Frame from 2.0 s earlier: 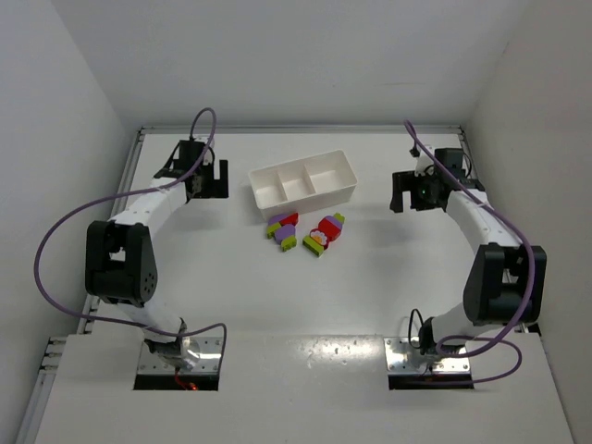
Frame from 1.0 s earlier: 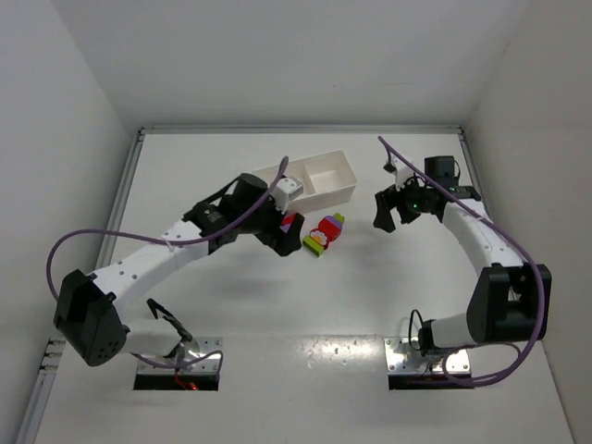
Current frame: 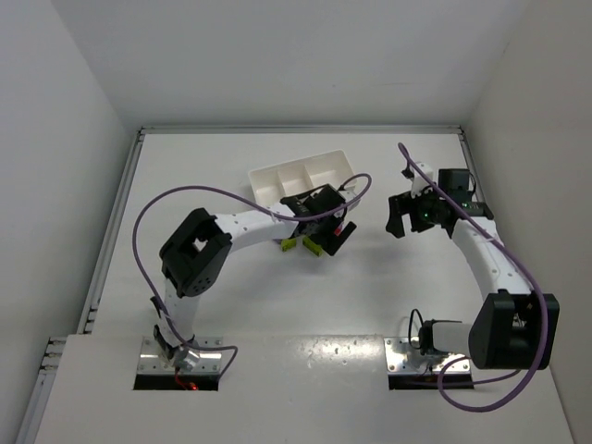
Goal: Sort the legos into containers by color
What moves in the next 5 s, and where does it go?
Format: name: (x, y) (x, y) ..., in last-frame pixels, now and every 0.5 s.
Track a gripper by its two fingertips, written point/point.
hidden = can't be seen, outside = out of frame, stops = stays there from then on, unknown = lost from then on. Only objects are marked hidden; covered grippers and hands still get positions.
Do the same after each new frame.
small lime green brick: hidden (339, 218) (339, 218) (337, 223) (334, 230) (344, 230) (351, 232) (354, 230) (357, 230) (361, 221) (364, 210)
purple rounded brick: hidden (333, 222) (333, 222) hidden hidden (341, 238) (344, 238) (348, 236) (350, 237) (353, 223) (356, 213)
large red curved brick: (329, 228) (329, 228) (329, 228) (327, 234) (323, 243) (331, 243) (336, 244) (339, 241) (341, 241) (346, 226) (348, 215)
small red brick: hidden hidden hidden hidden hidden (331, 245) (334, 246) (337, 242) (338, 243) (344, 227) (345, 216)
long lime green brick: (313, 246) (311, 245) (311, 243) (308, 248) (296, 256) hidden hidden hidden hidden hidden hidden
robot's left gripper: (312, 227)/(334, 247) (306, 227)/(327, 247) (313, 227)/(332, 245) (315, 232)/(329, 246) (304, 237)/(317, 254) (316, 240)/(327, 260) (321, 241)/(331, 262) (324, 234)/(334, 256) (326, 235)/(336, 257) (317, 239)/(328, 261) (301, 253)/(312, 273)
robot's right gripper: (387, 228)/(413, 218) (387, 228)/(413, 219) (387, 229)/(412, 220) (387, 228)/(412, 219) (368, 230)/(387, 227) (358, 218)/(365, 222) (356, 219)/(360, 224) (350, 229)/(353, 232) (349, 224)/(351, 227) (354, 218)/(355, 220) (360, 204)/(361, 206)

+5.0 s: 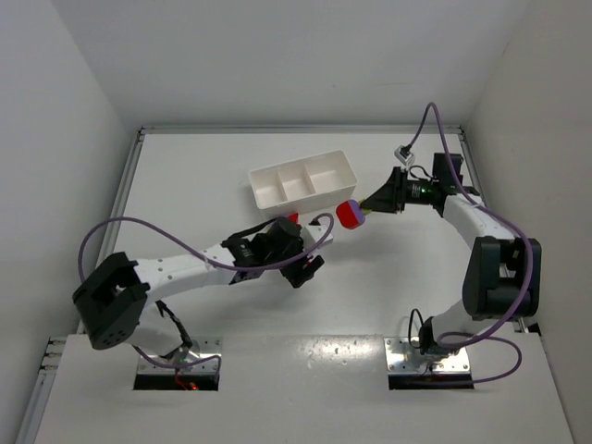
small lime green brick: (364, 209) (362, 225) (356, 228) (353, 226) (347, 225) (352, 202) (338, 177) (331, 187) stops
purple rounded brick: (356, 212) (355, 229) (349, 234) (348, 233) (344, 233) (328, 248) (301, 221) (300, 211) (310, 219) (318, 220) (319, 216)
large red curved brick: (348, 215) (347, 234) (343, 240) (344, 242) (339, 244) (324, 260) (298, 231) (297, 222) (307, 230) (316, 233) (315, 238)
small red brick: (345, 216) (344, 236) (340, 243) (342, 245) (338, 247) (323, 263) (297, 234) (296, 224) (306, 233) (315, 235) (314, 241)
robot's left gripper: (300, 255)/(312, 275) (305, 237)/(317, 253) (329, 227)/(327, 238) (333, 236)/(332, 244) (340, 238)/(340, 244) (325, 254)/(325, 259) (291, 223)/(296, 230) (295, 220)/(299, 225) (310, 222)/(311, 228) (318, 225)/(318, 232) (319, 227)/(319, 233)
robot's right gripper: (360, 205)/(361, 206) (360, 223)/(360, 224) (354, 231)/(354, 229) (349, 225)/(349, 224) (343, 226)/(343, 224) (347, 200)/(348, 199) (332, 165)/(338, 164) (323, 178)/(334, 174) (327, 209)/(326, 204) (322, 228)/(321, 220) (320, 224)/(320, 220)

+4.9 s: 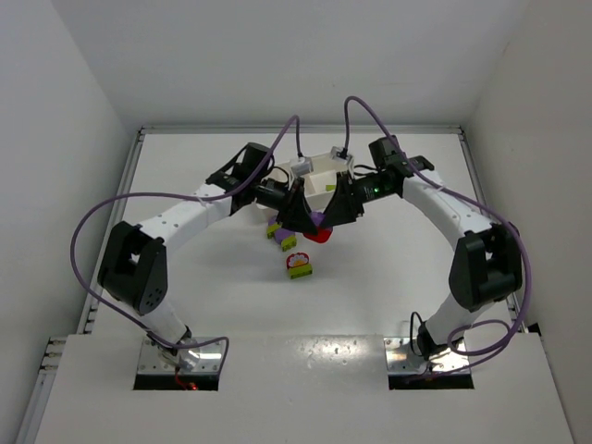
purple rounded brick: (319, 221) (318, 191) (304, 172) (300, 194) (300, 195) (300, 195) (300, 195) (300, 195) hidden hidden hidden
large red curved brick: (317, 234) (304, 255) (276, 226) (262, 201) (266, 188) (266, 178) (266, 178) (265, 181) (265, 191) stops
small red brick: (316, 237) (302, 258) (273, 228) (259, 202) (263, 189) (264, 179) (263, 179) (263, 180) (263, 189) stops
robot's left gripper: (319, 227)/(319, 233) (303, 249)/(304, 256) (268, 217)/(273, 222) (256, 198)/(262, 201) (264, 190)/(266, 188) (264, 177)/(265, 174) (263, 177)/(264, 174) (262, 179)/(264, 177) (263, 179)/(266, 177) (269, 182)/(272, 180) (273, 184)/(275, 183)
robot's right gripper: (320, 224)/(319, 221) (323, 193)/(323, 190) (299, 172)/(303, 170) (294, 185)/(307, 180) (287, 178)/(290, 176) (279, 178)/(281, 182) (265, 186)/(265, 187) (265, 189)/(265, 189) (269, 199)/(269, 199) stops

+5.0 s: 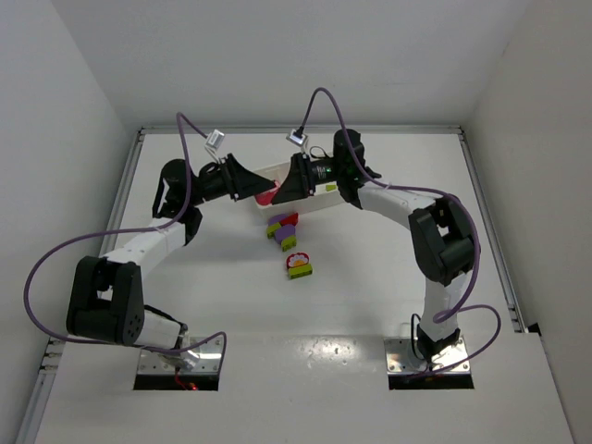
large red curved brick: (267, 193) (272, 189) (273, 191) (288, 210) (305, 179) (306, 172) (288, 186) (272, 196) (265, 194) stops
small red brick: (265, 191) (270, 188) (271, 190) (259, 157) (268, 172) (269, 188) (274, 194) (277, 198) stops
robot's left gripper: (273, 184)/(275, 183) (276, 187)/(278, 186) (276, 188)/(278, 187) (257, 160)/(258, 158) (273, 170)/(281, 169) (260, 187)/(279, 183) (225, 154)/(247, 144) (210, 168)/(235, 164) (281, 224)/(287, 245) (307, 254)/(306, 280) (300, 248)/(307, 275)
robot's right gripper: (272, 200)/(271, 200) (274, 196)/(274, 196) (276, 198)/(275, 198) (289, 215)/(289, 214) (310, 179)/(314, 177) (311, 173)/(316, 171) (286, 174)/(291, 171) (268, 191)/(283, 181) (328, 193)/(349, 180) (379, 221)/(406, 215) (383, 223)/(409, 219)

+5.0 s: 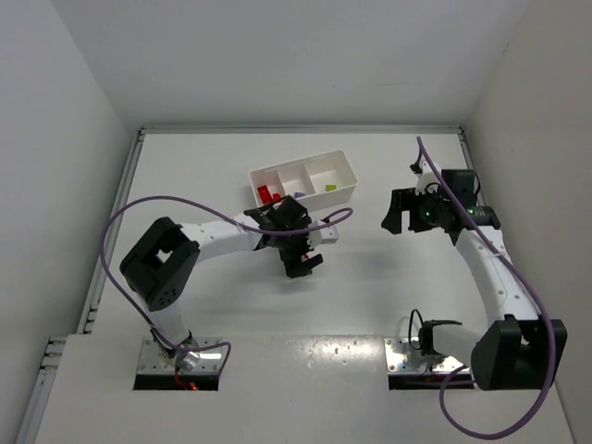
red flower-print brick: (298, 260) (298, 260) (304, 258) (321, 242) (328, 236) (328, 235) (328, 235) hidden (325, 224) (324, 195) (320, 186)
long lime green brick: (300, 271) (300, 271) (308, 268) (324, 254) (331, 247) (332, 246) (332, 246) (333, 241) (331, 237) (329, 208) (325, 199)
robot's left gripper: (300, 248)/(306, 275) (293, 258)/(299, 280) (301, 254)/(306, 273) (318, 238)/(322, 260) (326, 229)/(330, 253) (325, 232)/(328, 254) (324, 230)/(328, 253) (323, 224)/(329, 247) (317, 222)/(327, 253) (305, 204)/(311, 212) (312, 208)/(312, 210)
robot's right gripper: (383, 224)/(409, 219) (380, 225)/(405, 221) (365, 223)/(384, 224) (345, 219)/(355, 224) (330, 225)/(340, 228) (325, 229)/(329, 229) (324, 229)/(328, 230) (323, 232)/(327, 233) (323, 229)/(326, 230) (325, 196)/(327, 197) (322, 182)/(324, 182)

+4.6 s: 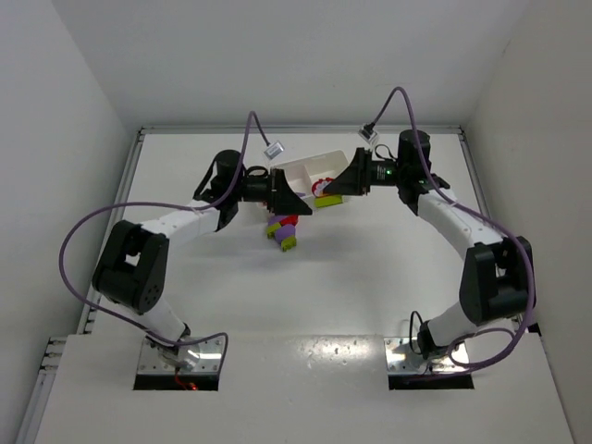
red flower-print brick: (324, 188) (319, 186) (315, 184) (314, 177) (303, 154) (267, 184) (267, 197) stops
long lime green brick: (328, 201) (324, 199) (321, 197) (318, 196) (292, 202) (220, 166) (218, 166) (293, 149) (329, 149) (333, 155) (334, 160)
robot's left gripper: (309, 207)/(313, 211) (312, 206)/(312, 209) (312, 199)/(314, 201) (314, 200)/(315, 202) (276, 198)/(280, 202) (206, 172)/(216, 173) (206, 174)/(216, 174) (285, 151)/(294, 153) (322, 148)/(331, 151) (324, 154)/(332, 159) (327, 156)/(334, 163)
robot's right gripper: (324, 189)/(326, 190) (322, 182)/(323, 183) (316, 186)/(318, 187) (315, 178)/(316, 179) (304, 154)/(307, 155) (267, 185)/(274, 182) (266, 194)/(284, 186) (332, 141)/(362, 129) (381, 189)/(416, 178) (391, 201)/(424, 192) (389, 195)/(421, 185)

